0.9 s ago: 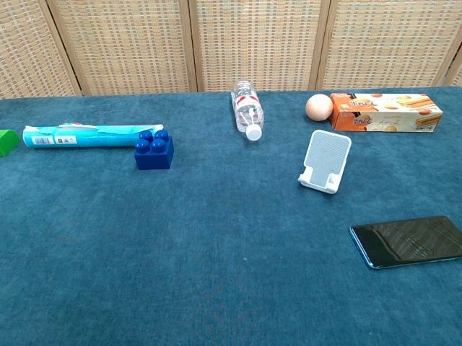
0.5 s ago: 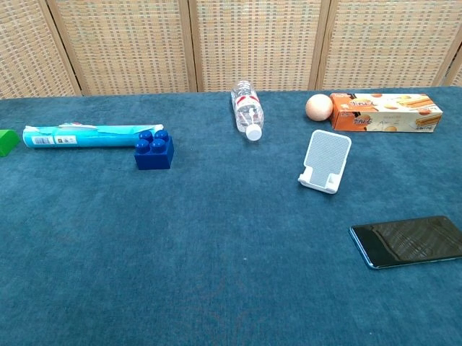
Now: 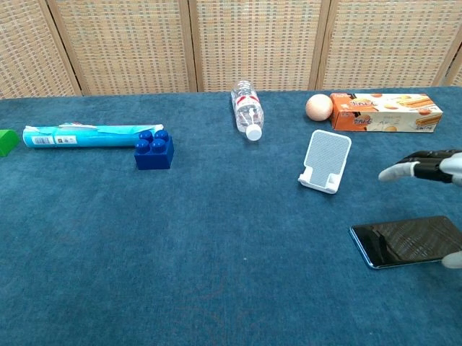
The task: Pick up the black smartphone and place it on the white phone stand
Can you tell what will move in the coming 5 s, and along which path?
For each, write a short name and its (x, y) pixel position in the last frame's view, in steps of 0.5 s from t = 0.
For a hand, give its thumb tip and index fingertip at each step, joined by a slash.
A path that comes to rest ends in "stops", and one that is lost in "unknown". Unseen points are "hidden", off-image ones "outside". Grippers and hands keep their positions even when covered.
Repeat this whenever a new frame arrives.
black smartphone: (410, 241) (410, 241) (409, 241) (406, 231) (406, 197) (380, 112) (335, 97) (339, 114) (339, 130) (336, 140) (336, 142)
silver five-fingered robot hand: (443, 262)/(380, 177) (423, 266)/(372, 199) (428, 266)/(380, 208) (421, 256)/(382, 209) (427, 226)/(380, 174) (399, 133)/(349, 92) (357, 110)/(301, 93) (354, 133)/(303, 122) (350, 152)/(303, 145) (348, 161)/(302, 154) (353, 159)/(297, 146)

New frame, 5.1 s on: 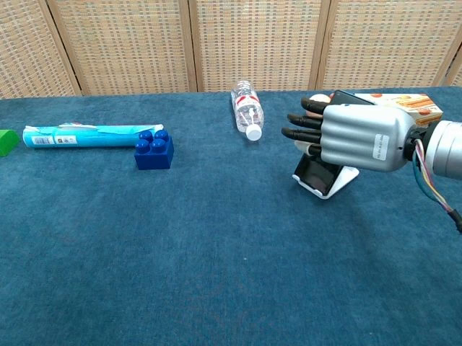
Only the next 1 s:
silver five-fingered robot hand: (354, 159)/(295, 143) (359, 150)/(293, 135) (445, 100)/(390, 71)

